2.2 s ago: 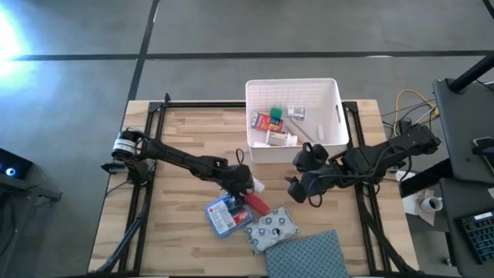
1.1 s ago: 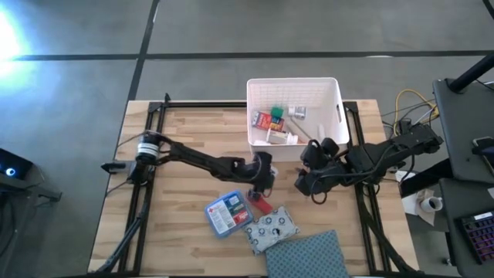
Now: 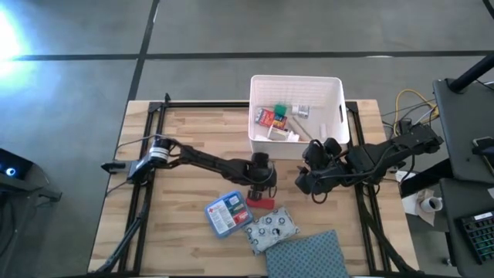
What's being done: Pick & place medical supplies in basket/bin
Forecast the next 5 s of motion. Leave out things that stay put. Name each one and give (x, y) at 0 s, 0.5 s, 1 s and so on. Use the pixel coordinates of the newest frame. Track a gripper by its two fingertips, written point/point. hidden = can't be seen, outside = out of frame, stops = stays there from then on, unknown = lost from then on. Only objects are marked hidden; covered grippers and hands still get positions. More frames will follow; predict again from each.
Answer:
small white bottle: hidden hidden hidden hidden (263, 119) (261, 138) stops
red bandage roll: (260, 202) (260, 202) (260, 202) (260, 202) (260, 202) (260, 202) (260, 201) (260, 201) (260, 200) (255, 190) (268, 139)
robot's left gripper: (265, 173)/(264, 181) (251, 175)/(252, 183) (244, 164)/(246, 172) (249, 130)/(254, 138) (274, 98)/(277, 105) (256, 97)/(261, 109) (221, 117)/(226, 126) (205, 147)/(209, 152) (197, 146)/(199, 153) stops
robot's right gripper: (298, 166)/(306, 156) (298, 166)/(306, 156) (298, 147)/(307, 137) (304, 131)/(314, 121) (307, 127)/(318, 119) (303, 140)/(313, 131) (291, 177)/(296, 165) (267, 203)/(269, 191) (258, 209)/(261, 198) (262, 202)/(264, 197) (266, 136)/(269, 133)

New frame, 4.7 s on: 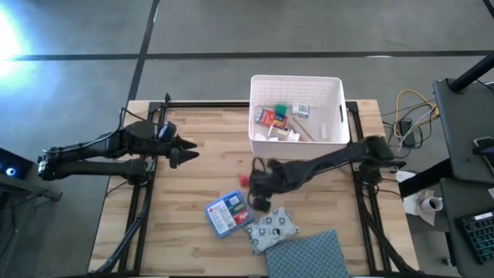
red bandage roll: (252, 184) (279, 110) hidden (295, 107) stops
grey patterned pouch: (272, 230) (272, 230) (272, 230) (272, 230) (272, 230) (272, 230) (272, 230) (271, 229) (266, 229) (254, 230) (249, 229)
blue first aid kit: (228, 214) (228, 214) (228, 214) (228, 214) (228, 214) (228, 214) (228, 214) (228, 214) (228, 215) (220, 212) (214, 211)
robot's left gripper: (197, 146)/(200, 153) (200, 147)/(204, 154) (202, 145)/(206, 152) (203, 155)/(207, 163) (210, 158)/(213, 169) (223, 164)/(223, 175) (238, 180)/(240, 192) (252, 193)/(254, 205) (251, 201)/(253, 212) stops
robot's right gripper: (258, 188)/(259, 187) (282, 112)/(286, 110) (278, 116)/(289, 107) (272, 167)/(281, 156) (279, 221)/(287, 210) (292, 241)/(301, 233) (297, 234)/(301, 222) (299, 236)/(303, 225) (287, 233)/(292, 223) (265, 225)/(270, 213) (263, 224)/(268, 214)

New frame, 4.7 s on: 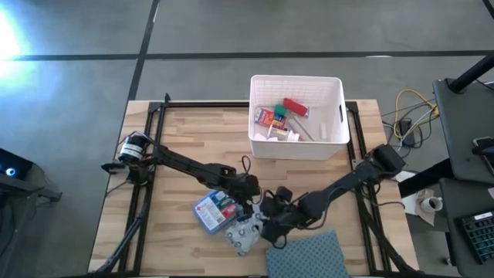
blue first aid kit: (216, 211) (213, 212) (211, 212) (208, 213) (208, 214) stops
robot's left gripper: (253, 201)/(254, 212) (251, 199)/(252, 211) (244, 205)/(244, 217) (238, 207)/(239, 218) (237, 208)/(237, 219) (238, 208)/(238, 220) (235, 208)/(235, 219) (235, 208)/(235, 219) stops
robot's right gripper: (261, 220)/(265, 208) (266, 230)/(273, 221) (263, 241)/(272, 238) (264, 227)/(273, 229) (259, 233)/(268, 233) (262, 231)/(271, 231) (258, 222)/(267, 223) (263, 232)/(272, 232) (262, 226)/(270, 227) (259, 225)/(270, 226) (251, 220)/(262, 223)

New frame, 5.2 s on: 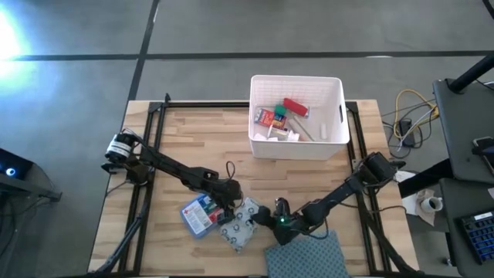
grey patterned pouch: (242, 225) (245, 219) (250, 214) (274, 167) (292, 111) (285, 113) (278, 119) (278, 113) stops
blue first aid kit: (204, 214) (204, 214) (204, 214) (204, 214) (204, 214) (204, 214) (204, 214) (210, 215) (222, 214) (222, 204) (222, 195)
robot's left gripper: (231, 207)/(233, 218) (233, 207)/(234, 218) (240, 204)/(241, 216) (234, 173)/(238, 186) (213, 156)/(219, 167) (200, 172)/(207, 180) (174, 194)/(179, 203) (181, 203)/(187, 210) (196, 211)/(201, 218) (198, 212)/(202, 220) (204, 203)/(209, 210)
robot's right gripper: (251, 213)/(262, 218) (243, 208)/(254, 209) (244, 208)/(250, 207) (269, 169)/(274, 167) (301, 99)/(308, 99) (281, 104)/(292, 105) (261, 152)/(268, 142) (248, 203)/(254, 193) (247, 224)/(255, 217) (245, 230)/(255, 224) (237, 215)/(248, 212)

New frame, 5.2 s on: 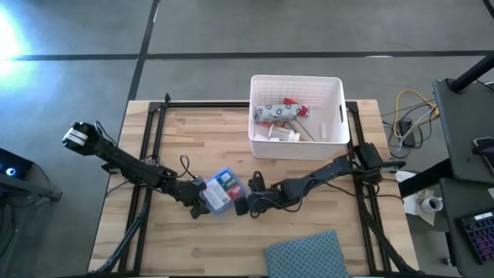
blue first aid kit: (222, 191) (222, 191) (222, 191) (222, 191) (223, 191) (226, 192) (226, 191) (224, 188) (222, 184) (233, 183) (242, 186)
robot's left gripper: (206, 204)/(210, 212) (189, 211)/(193, 219) (191, 192)/(197, 199) (194, 172)/(200, 175) (204, 178)/(206, 179) (211, 184)/(213, 185) (211, 188)/(213, 190) stops
robot's right gripper: (235, 203)/(245, 201) (235, 199)/(245, 196) (237, 213)/(247, 210) (236, 211)/(247, 209) (235, 204)/(245, 203) (234, 203)/(245, 203) (232, 190)/(243, 190) (229, 188)/(240, 185) (224, 183)/(235, 180) (206, 183)/(217, 179) (232, 183)/(244, 176)

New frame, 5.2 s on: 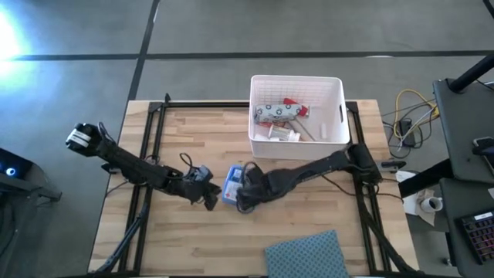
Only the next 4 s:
blue first aid kit: (242, 185) (242, 185) (242, 185) (245, 183) (245, 183) (244, 181) (242, 175) (240, 174) (238, 172)
robot's left gripper: (220, 189)/(221, 191) (222, 188)/(222, 190) (225, 188)/(225, 191) (222, 195)/(223, 197) (223, 178)/(224, 180) (227, 180)/(228, 183) stops
robot's right gripper: (249, 193)/(261, 186) (249, 209)/(262, 207) (253, 200)/(265, 202) (255, 192)/(266, 196) (251, 190)/(261, 193) (241, 193)/(252, 193) (244, 178)/(255, 179) (237, 178)/(247, 178) (238, 177)/(247, 177)

